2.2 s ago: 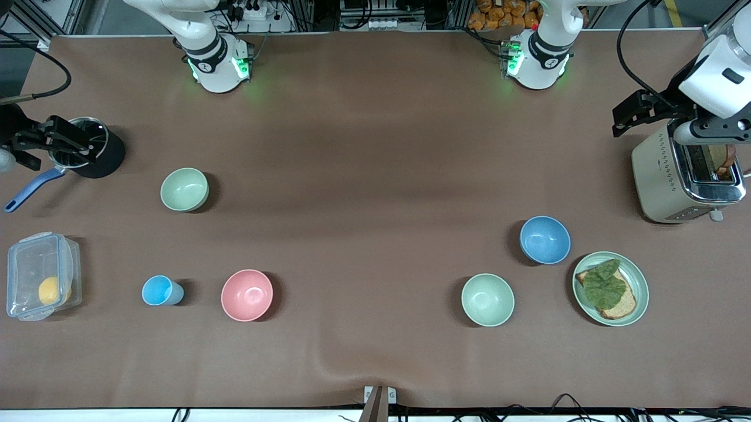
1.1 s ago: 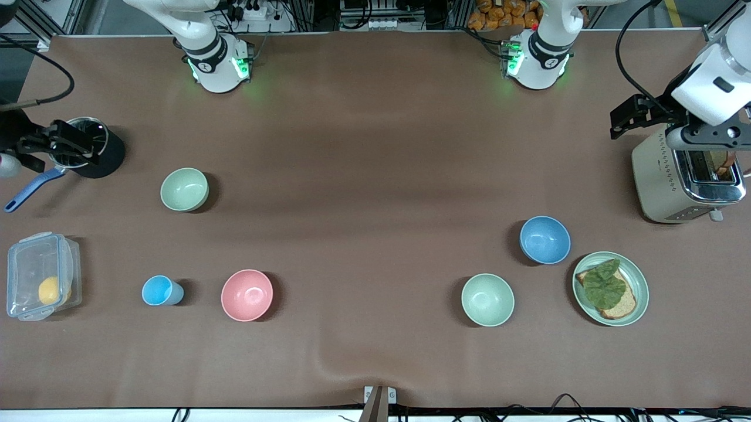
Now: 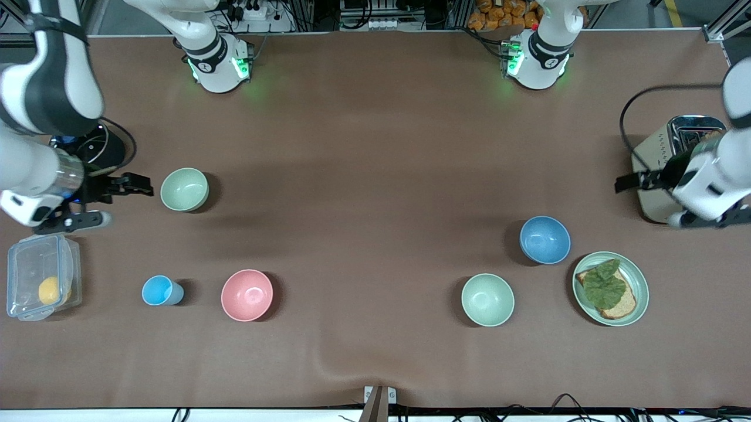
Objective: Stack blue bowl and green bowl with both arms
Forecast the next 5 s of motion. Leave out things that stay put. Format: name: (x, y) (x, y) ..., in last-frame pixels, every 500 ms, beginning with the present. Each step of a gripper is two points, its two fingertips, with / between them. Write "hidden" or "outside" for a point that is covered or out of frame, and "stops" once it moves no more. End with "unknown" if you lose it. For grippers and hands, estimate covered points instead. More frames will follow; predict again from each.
green bowl: (184, 189) (184, 189) (184, 189) (185, 189) (188, 188) (209, 185) (263, 179) (332, 172) (354, 175) (370, 178) (384, 182)
blue bowl: (544, 239) (544, 239) (544, 239) (544, 239) (544, 239) (542, 241) (549, 244) (562, 247) (555, 244) (545, 239) (532, 234)
robot's left gripper: (616, 191)/(658, 187) (587, 224)/(622, 220) (555, 240)/(586, 237) (546, 241)/(576, 239) (548, 240)/(569, 239) (558, 241)/(560, 240) (564, 244)/(566, 244) (582, 246)/(584, 245) (581, 245)/(583, 244) (575, 246)/(577, 245) (548, 230)/(550, 229)
robot's right gripper: (113, 199)/(151, 192) (125, 190)/(158, 182) (146, 200)/(170, 194) (150, 201)/(167, 196) (165, 199)/(167, 199) (181, 191)/(182, 191) (250, 178)/(251, 178) (310, 168)/(311, 168) (343, 171)/(344, 172) (359, 174)/(360, 175) (362, 175)/(363, 175)

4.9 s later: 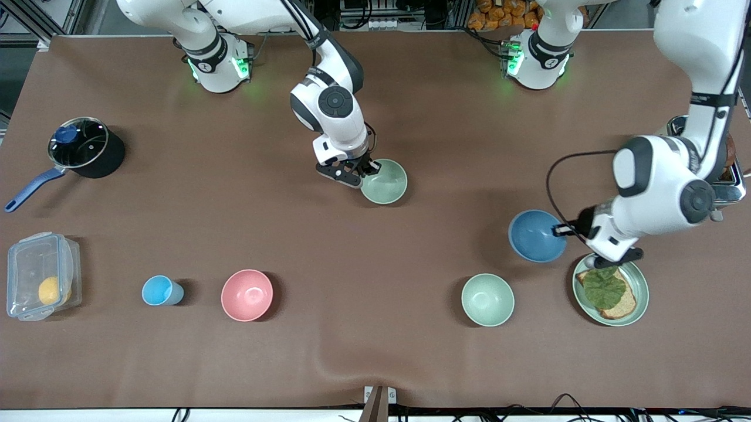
blue bowl: (537, 236) (502, 223) (467, 211) (433, 196) (398, 180) (386, 179) stops
robot's left gripper: (555, 233)/(557, 232) (509, 217)/(510, 216) (484, 207)/(486, 207) (449, 189)/(451, 188) (416, 176)/(418, 176) (406, 175)/(408, 174) (401, 174)/(403, 174) (394, 179)/(407, 176) (403, 197)/(433, 188) (435, 218)/(468, 207) (516, 229)/(554, 216)
robot's right gripper: (362, 175)/(363, 175) (360, 176)/(366, 178) (347, 180)/(369, 195) (341, 184)/(353, 211) (347, 187)/(351, 216) (356, 186)/(359, 214) (355, 185)/(359, 213) (355, 185)/(359, 213) (348, 183)/(356, 210) (306, 173)/(320, 199) (248, 165)/(268, 190)

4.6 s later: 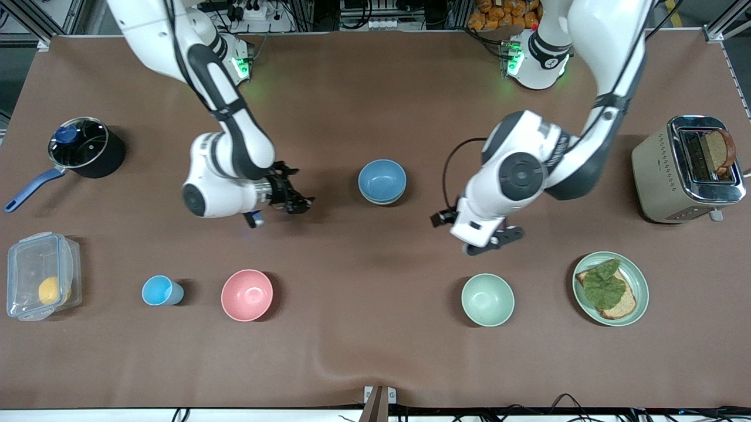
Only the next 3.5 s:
robot's left gripper: (442, 222)/(475, 210) (526, 229)/(564, 216) (562, 201)/(606, 192) (610, 159)/(656, 152) (613, 150)/(661, 149) (616, 145)/(665, 145) stops
robot's right gripper: (298, 172)/(312, 198) (243, 165)/(262, 190) (187, 173)/(213, 193) (129, 180)/(161, 194) (94, 179)/(132, 187) (54, 159)/(99, 160) (31, 142)/(79, 142) (36, 142)/(85, 140)

